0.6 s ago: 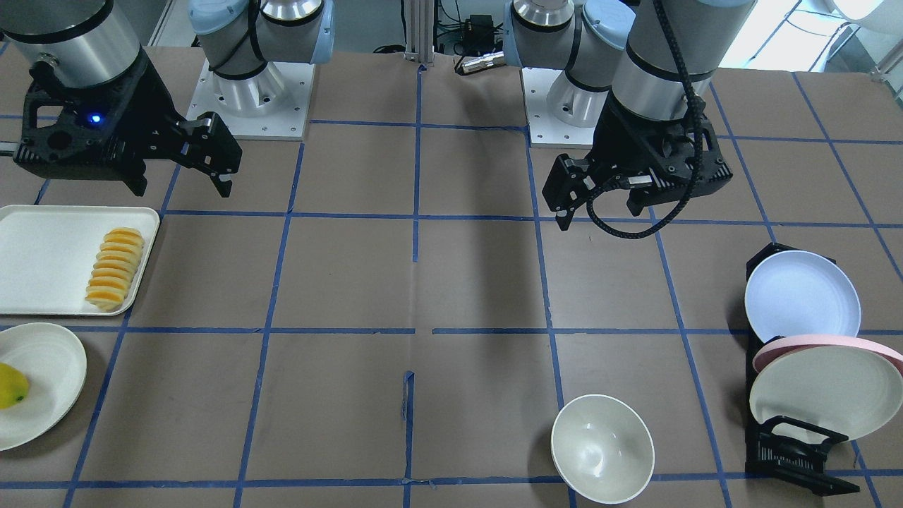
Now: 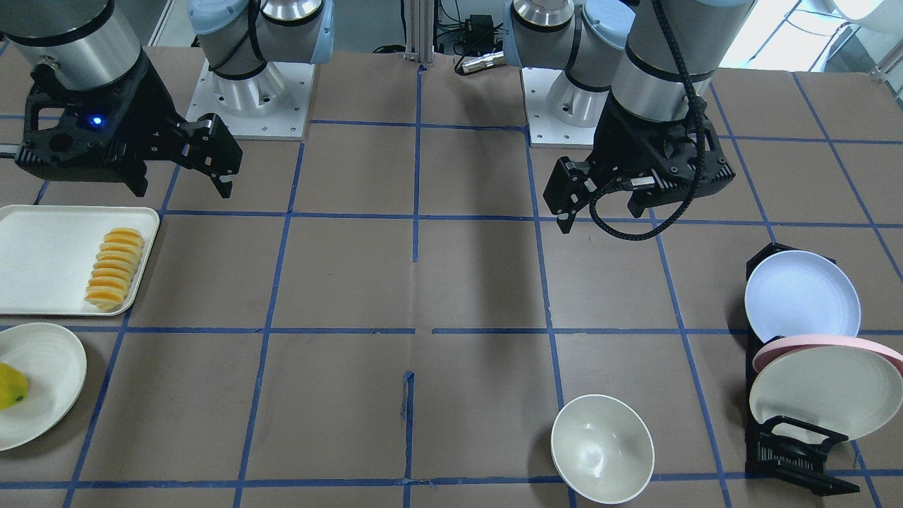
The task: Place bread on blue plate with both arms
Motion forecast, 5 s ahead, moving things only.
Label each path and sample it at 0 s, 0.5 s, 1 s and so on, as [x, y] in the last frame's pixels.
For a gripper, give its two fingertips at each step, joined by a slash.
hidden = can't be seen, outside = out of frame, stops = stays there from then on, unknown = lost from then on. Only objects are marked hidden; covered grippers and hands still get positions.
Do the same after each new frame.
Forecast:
blue plate: [801, 299] [801, 299] [801, 299] [801, 299] [801, 299] [801, 299] [801, 299] [803, 300] [807, 303] [811, 306] [800, 275]
robot's left gripper: [630, 213]/[565, 228] [636, 214]/[573, 229] [693, 200]/[636, 223] [788, 186]/[748, 220] [865, 187]/[857, 229] [851, 226]/[847, 267] [843, 246]/[836, 280] [844, 259]/[839, 284] [837, 268]/[835, 280] [835, 273]/[835, 273] [840, 249]/[840, 249]
robot's right gripper: [225, 191]/[148, 190] [226, 192]/[149, 191] [226, 193]/[149, 192] [225, 193]/[148, 192] [218, 194]/[141, 193] [172, 209]/[97, 206] [126, 244]/[63, 240] [130, 253]/[76, 252] [141, 256]/[89, 257] [140, 264]/[90, 266] [136, 267]/[98, 269]

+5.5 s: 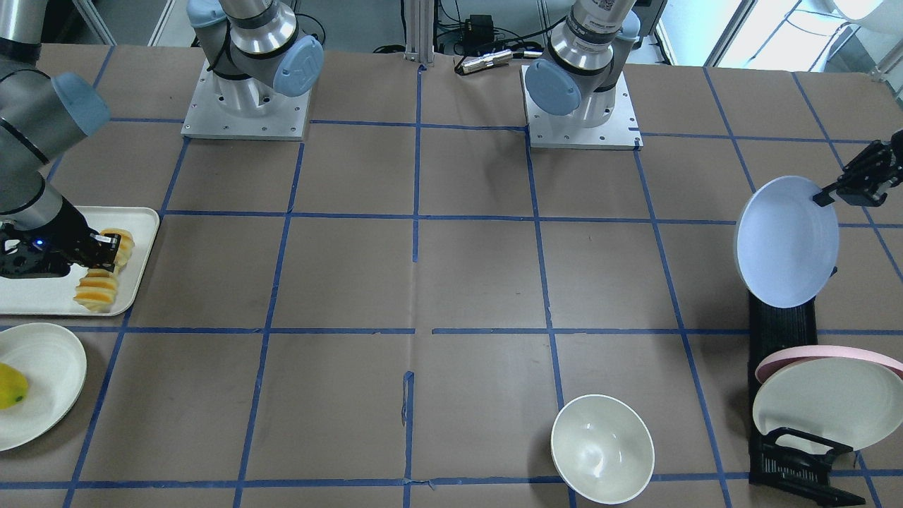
ridged yellow bread: [104, 270] [115, 261] [126, 253] [149, 246] [209, 243] [256, 258] [335, 300] [413, 342] [423, 350] stops
blue plate: [787, 241] [668, 279] [549, 317] [454, 347] [432, 353] stops
robot's left gripper: [816, 202]/[816, 202] [719, 219]/[719, 219] [588, 279]/[588, 279] [497, 310]/[497, 310] [476, 315]/[473, 317] [489, 310]/[455, 329] [534, 288]/[478, 297] [602, 232]/[536, 233] [624, 217]/[558, 218] stops
robot's right gripper: [112, 269]/[104, 269] [83, 265]/[77, 265] [88, 255]/[82, 255] [163, 246]/[155, 245] [219, 242]/[212, 241] [260, 257]/[253, 257] [334, 317]/[327, 317] [417, 338]/[411, 338] [445, 350]/[423, 347] [425, 358]/[371, 350] [318, 310]/[252, 305]

